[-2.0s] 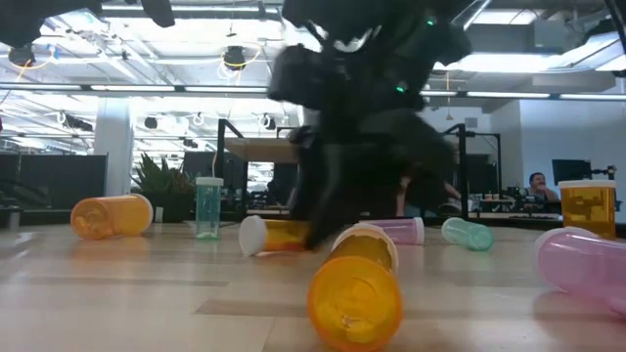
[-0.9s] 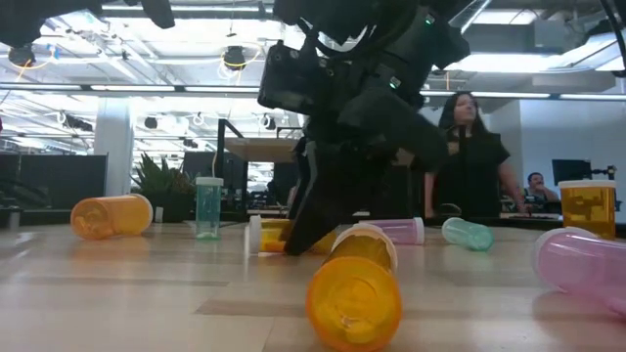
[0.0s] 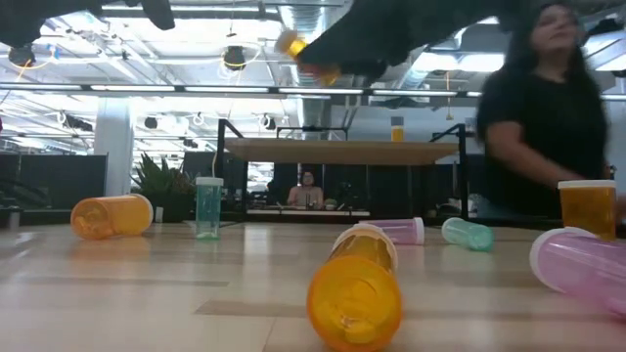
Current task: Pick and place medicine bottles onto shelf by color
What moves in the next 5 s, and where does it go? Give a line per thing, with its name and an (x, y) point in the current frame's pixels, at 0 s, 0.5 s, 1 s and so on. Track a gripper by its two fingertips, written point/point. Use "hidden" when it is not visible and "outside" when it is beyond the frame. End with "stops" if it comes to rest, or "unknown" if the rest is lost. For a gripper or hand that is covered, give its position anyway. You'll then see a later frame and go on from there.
small amber pill bottle: (308, 58) (361, 68) (385, 79) (380, 51) (385, 16) hidden hidden hidden hidden hidden hidden
robot's right gripper: (301, 60)/(302, 69) (351, 68)/(358, 73) (377, 78)/(384, 83) (371, 62)/(377, 68) outside/(377, 5) outside outside outside outside outside outside

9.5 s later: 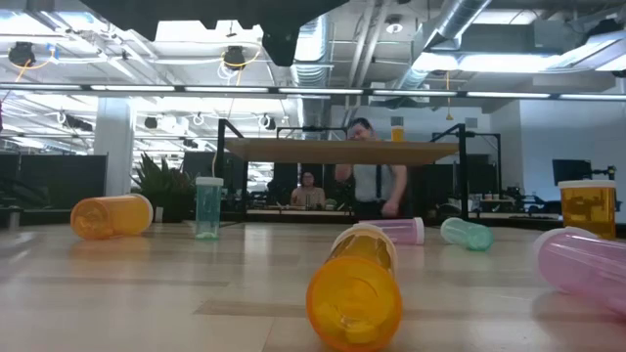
small amber pill bottle: hidden hidden hidden hidden hidden hidden (348, 13) (382, 49) (410, 81) (413, 115) (403, 126)
robot's left gripper: outside outside outside outside (344, 13)/outside (326, 23)/(326, 5) (315, 53)/(320, 38) (305, 24)/(307, 6) (289, 19)/outside stops
robot's right gripper: outside outside outside outside outside outside outside/(340, 3) (372, 31)/(378, 39) (401, 67)/(407, 73) (401, 103)/(409, 107) (390, 122)/(399, 126)

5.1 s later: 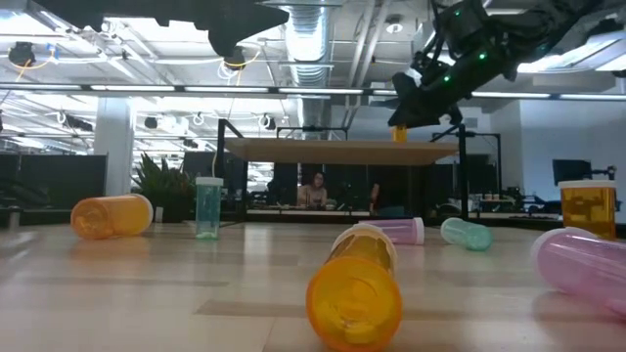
robot's left gripper: (289, 16)/outside (289, 16)/outside (289, 16)/outside (289, 16)/outside (290, 16)/outside (238, 5)/outside outside outside outside outside outside
robot's right gripper: (388, 124)/(397, 127) (387, 125)/(396, 128) (390, 130)/(400, 133) (388, 129)/(401, 133) (399, 102)/(414, 109) (431, 5)/(435, 26) outside outside (431, 56)/(389, 99) (426, 165)/(346, 183) (436, 233)/(347, 223)

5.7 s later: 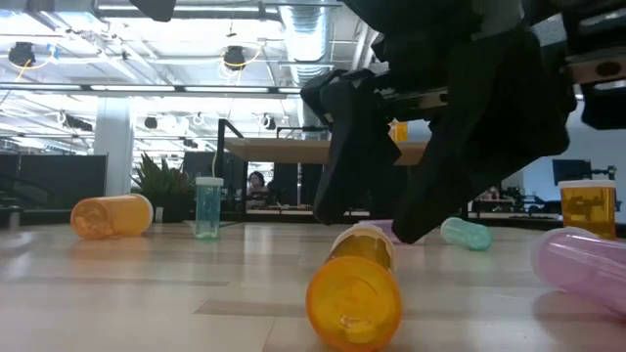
large amber pill bottle: (356, 287) (356, 287) (356, 287) (356, 287) (356, 287) (312, 287) (254, 286) stops
robot's left gripper: outside outside outside outside outside outside outside (160, 20)/outside (178, 102)/(25, 77) (244, 224)/(134, 234) (248, 237)/(131, 248)
robot's right gripper: (412, 230)/(332, 217) (396, 208)/(317, 200) (395, 209)/(323, 201) (401, 215)/(328, 206) (398, 217)/(325, 205) (403, 293)/(326, 264) (386, 236)/(335, 227) (270, 28)/(261, 95) (375, 21)/(362, 50) outside outside

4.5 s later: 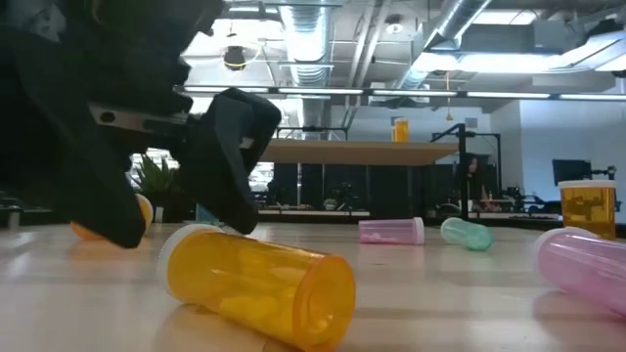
large amber pill bottle: (257, 286) (257, 286) (257, 286) (257, 286) (257, 286) (257, 286) (257, 286) (247, 284) (243, 275) (248, 264) (250, 253)
robot's left gripper: (244, 224)/(134, 234) (248, 237)/(131, 248) (255, 234)/(149, 245) (249, 237)/(139, 250) (241, 234)/(160, 242) (263, 350)/outside (261, 320)/(182, 343) (245, 325)/(199, 339) (236, 165)/(204, 165) (220, 116)/(185, 110) (216, 183)/(170, 176)

